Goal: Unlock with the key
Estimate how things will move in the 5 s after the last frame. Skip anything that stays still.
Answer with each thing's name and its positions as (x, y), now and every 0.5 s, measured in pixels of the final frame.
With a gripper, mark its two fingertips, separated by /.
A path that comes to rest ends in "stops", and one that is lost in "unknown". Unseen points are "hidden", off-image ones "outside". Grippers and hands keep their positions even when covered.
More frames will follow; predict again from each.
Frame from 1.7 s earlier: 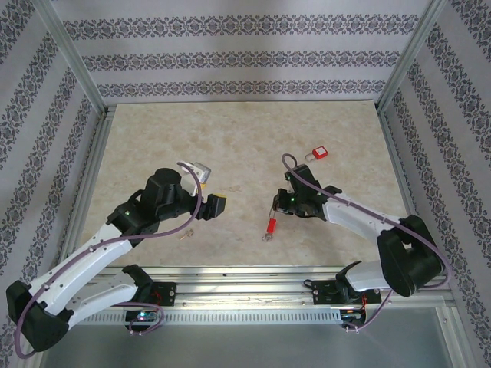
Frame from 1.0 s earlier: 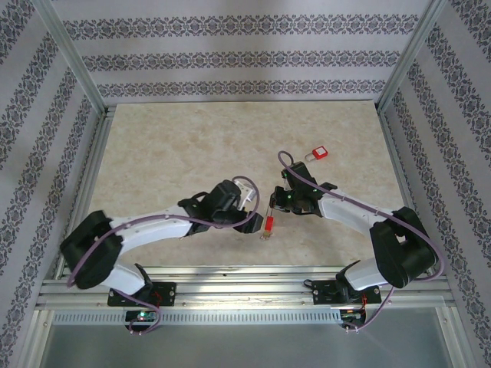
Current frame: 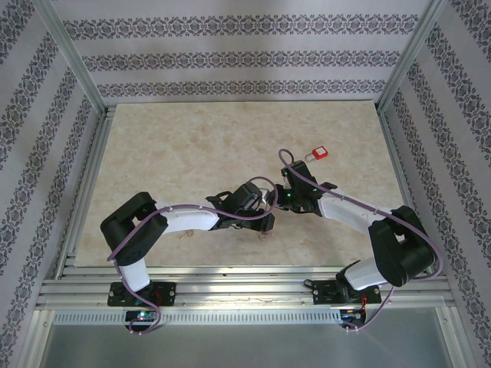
robot's left gripper: (264, 221)/(272, 224) (266, 222)/(270, 223) (257, 221)/(267, 223) (250, 213)/(266, 217) (239, 193)/(260, 198) (206, 184)/(233, 187) (170, 173)/(200, 176) (154, 180)/(186, 184) (170, 217)/(191, 219) (183, 234)/(192, 235) (187, 233)/(193, 232)
robot's right gripper: (270, 200)/(270, 201) (270, 200)/(270, 200) (269, 198)/(269, 198) (268, 201)/(268, 201) (268, 200)/(269, 200) (268, 199)/(275, 201) (281, 173)/(302, 176) (292, 178)/(318, 177) (265, 205)/(288, 197) (269, 207)/(291, 199) (270, 211)/(293, 203)

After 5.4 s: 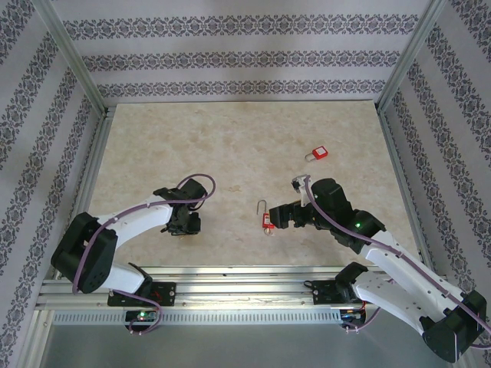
small silver key: hidden hidden (185, 233) hidden (209, 200) (218, 184) (226, 190) (228, 192) (229, 193) (233, 189) (237, 184)
robot's left gripper: (186, 231)/(192, 231) (184, 233)/(191, 232) (188, 232)/(191, 231) (194, 222)/(195, 222) (206, 195)/(206, 195) (217, 179)/(217, 179) (224, 185)/(224, 185) (228, 186)/(228, 186) (228, 186)/(228, 186) (227, 186)/(227, 186) (215, 185)/(238, 181)
robot's right gripper: (271, 211)/(293, 204) (271, 212)/(293, 205) (270, 211)/(292, 204) (265, 209)/(286, 202) (248, 207)/(266, 201) (236, 212)/(245, 196) (229, 206)/(237, 188) (226, 204)/(231, 190) (226, 198)/(229, 191) (227, 194)/(227, 194) (234, 189)/(234, 189)

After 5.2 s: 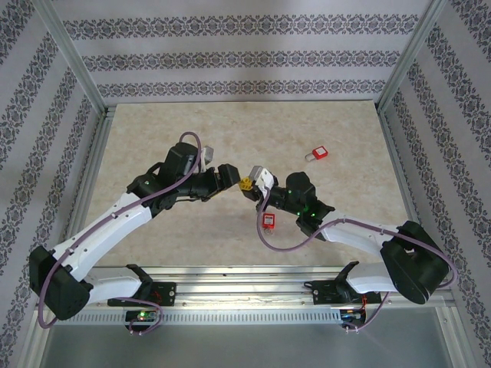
small silver key: (239, 182) (241, 179) (244, 175) (245, 175) (245, 177) (244, 177) (243, 178) (236, 176) (232, 175) (233, 179) (231, 183)
robot's left gripper: (224, 188)/(240, 179) (235, 188)/(244, 177) (236, 180)/(242, 169) (240, 179)/(244, 170) (245, 178)/(247, 170) (247, 176)/(247, 176) (246, 178)/(246, 178) (237, 176)/(237, 176) (230, 177)/(230, 177) (233, 185)/(233, 185) (229, 189)/(229, 189)
robot's right gripper: (239, 184)/(239, 184) (241, 182)/(241, 181) (246, 173)/(246, 172) (250, 170)/(250, 169) (248, 172)/(248, 172) (248, 172)/(248, 171) (245, 179)/(247, 173) (242, 191)/(248, 171) (249, 186)/(262, 163) (278, 152)/(299, 142) (300, 146)/(319, 151)

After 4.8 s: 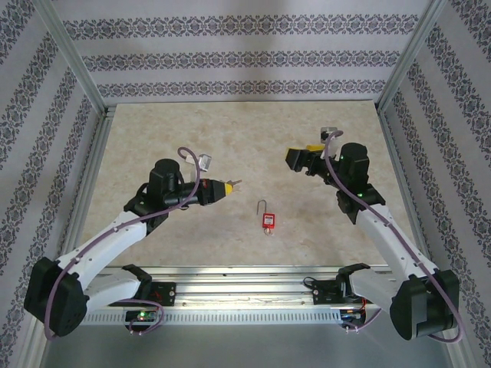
small silver key: (233, 183) (229, 183) (224, 182) (219, 183) (216, 184) (215, 185) (214, 184) (212, 185) (209, 187) stops
robot's left gripper: (231, 188)/(231, 188) (226, 187)/(226, 187) (222, 187)/(222, 187) (217, 189)/(217, 189) (214, 189)/(214, 190) (213, 191)/(213, 191) (213, 190)/(213, 190) (210, 191)/(210, 191) (208, 192)/(208, 192) stops
robot's right gripper: (288, 149)/(306, 148) (313, 142)/(332, 154) (313, 143)/(328, 150) (305, 147)/(306, 148) (307, 158)/(308, 158) (321, 170)/(323, 171) (329, 166)/(335, 168) (322, 178)/(323, 178) (323, 169)/(324, 169) (323, 161)/(324, 162) (316, 153)/(322, 156)

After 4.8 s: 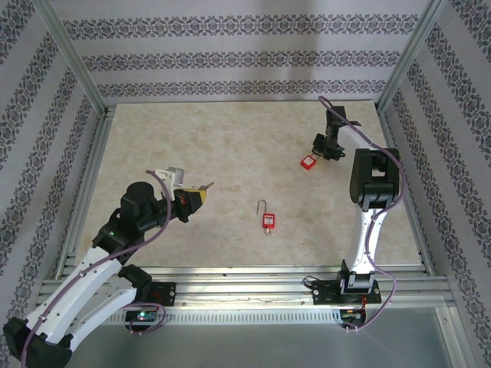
red padlock: (311, 160) (311, 160) (310, 160) (309, 160) (309, 160) (310, 159) (300, 147) (282, 130) (271, 125) (260, 120) (251, 116)
small silver key: (206, 187) (206, 189) (205, 190) (205, 191) (205, 191) (206, 191) (207, 183) (206, 170) (215, 161) (225, 151) (234, 142)
robot's left gripper: (204, 193)/(205, 193) (204, 194)/(204, 194) (204, 197)/(204, 197) (203, 198)/(204, 198) (203, 198)/(204, 198) (204, 198)/(204, 198) (207, 192)/(207, 192) (205, 177)/(205, 177) (220, 170)/(220, 170) (224, 155)/(224, 155) (233, 147)/(233, 147)
robot's right gripper: (318, 154)/(321, 156) (313, 149)/(325, 156) (302, 160)/(316, 168) (303, 158)/(317, 166) (302, 159)/(314, 165) (307, 161)/(310, 163) (302, 141)/(306, 143) (277, 130)/(281, 132) (268, 124)/(272, 127) (253, 117)/(256, 120) (247, 114)/(250, 118)

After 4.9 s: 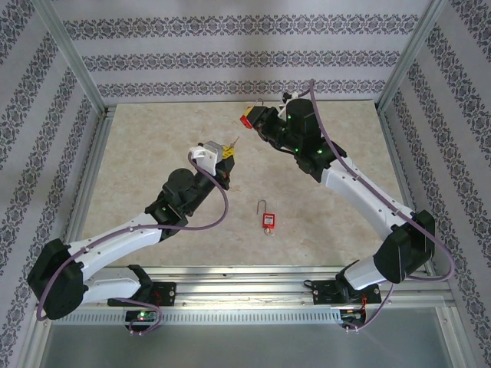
red padlock: (251, 116) (251, 116) (247, 118) stops
small silver key: (233, 143) (238, 139) (237, 139) (234, 137) stops
robot's right gripper: (248, 114)/(250, 118) (247, 114)/(250, 118) (244, 116)/(247, 120) (243, 116)/(246, 120) (241, 118)/(244, 121) (240, 118)/(243, 122) (239, 119)/(242, 122) (239, 120)/(242, 123) (238, 121)/(241, 125) (239, 122)/(242, 125) (244, 124)/(247, 128)

